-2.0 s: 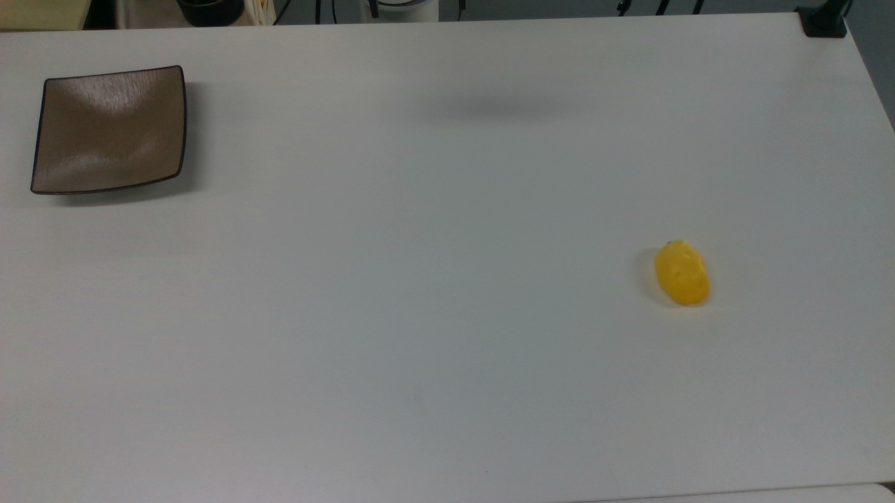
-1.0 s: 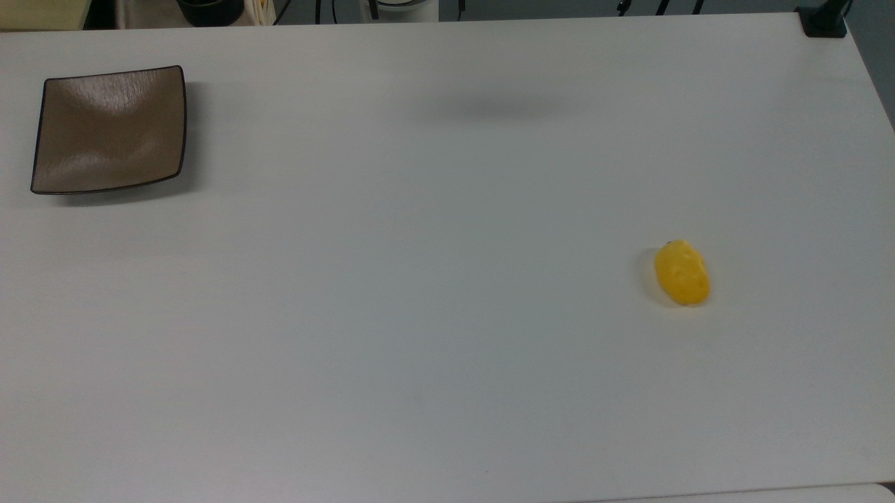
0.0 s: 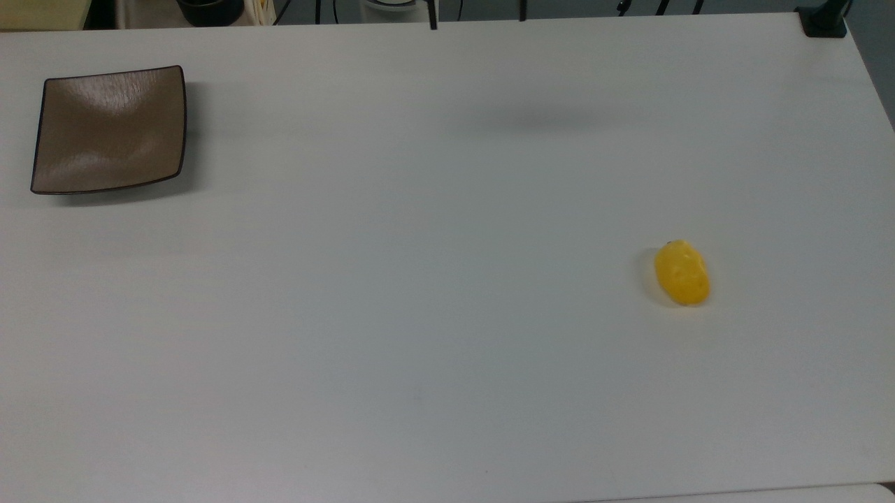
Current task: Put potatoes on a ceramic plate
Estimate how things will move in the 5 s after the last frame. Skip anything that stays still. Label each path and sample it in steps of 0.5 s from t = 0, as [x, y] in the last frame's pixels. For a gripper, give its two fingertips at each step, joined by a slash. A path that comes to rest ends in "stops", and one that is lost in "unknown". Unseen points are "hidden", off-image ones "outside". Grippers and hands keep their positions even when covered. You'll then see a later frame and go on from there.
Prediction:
gripper: [437, 25]/[517, 17] [526, 54]/[608, 47] [614, 112]/[696, 104] [639, 174]/[717, 165] [641, 221]/[710, 210] [654, 246]/[716, 232] [659, 266]/[718, 250] [658, 279]/[716, 263] [654, 282]/[710, 267] [667, 281]/[704, 270] [671, 279]/[708, 268]

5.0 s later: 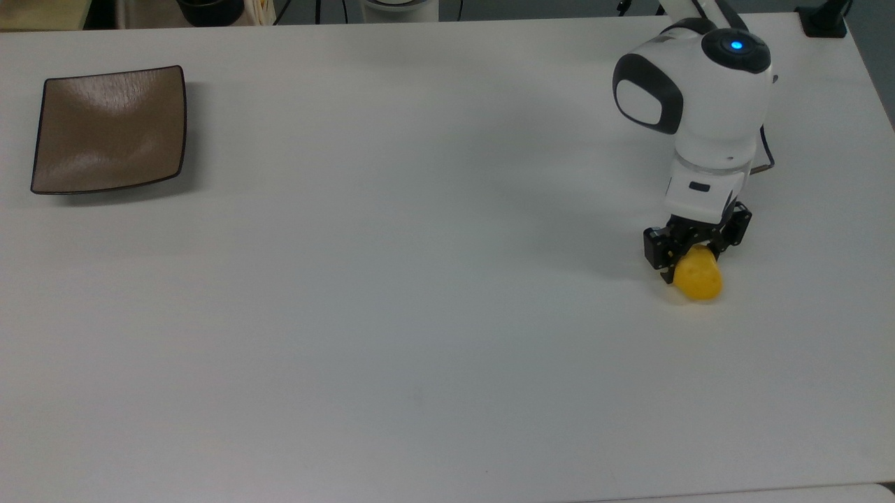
yellow potato: [696, 270] [665, 231] [578, 130] [458, 39] [329, 25] [194, 24] [109, 55] [113, 112] [113, 127] [117, 126] [121, 125]
gripper: [670, 280]/[707, 268] [645, 247]/[689, 237] [548, 139]/[600, 136] [428, 45]/[481, 37] [299, 35]/[351, 27] [161, 28]/[212, 21] [93, 59]/[141, 54] [98, 116]/[141, 112] [98, 129]/[139, 126] [86, 123]/[147, 119] [69, 43]/[138, 45]

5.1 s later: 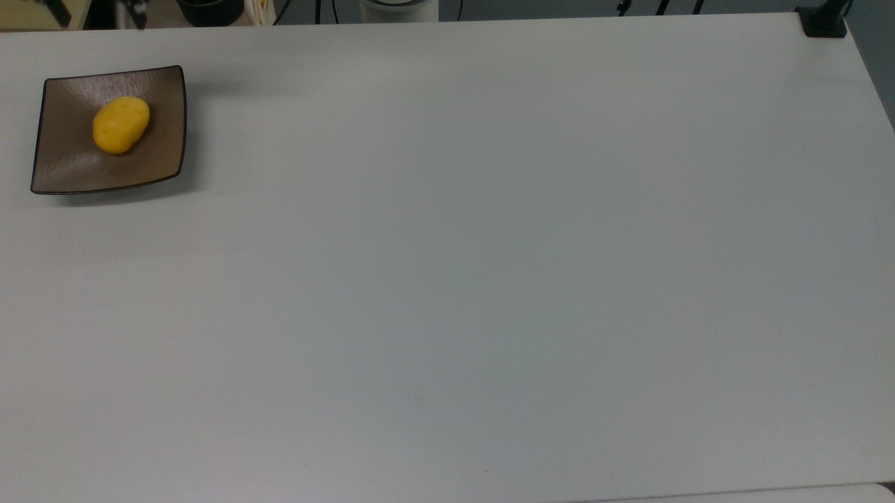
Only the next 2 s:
gripper: [71, 21]/[141, 25] outside outside outside [322, 28]/[401, 21]

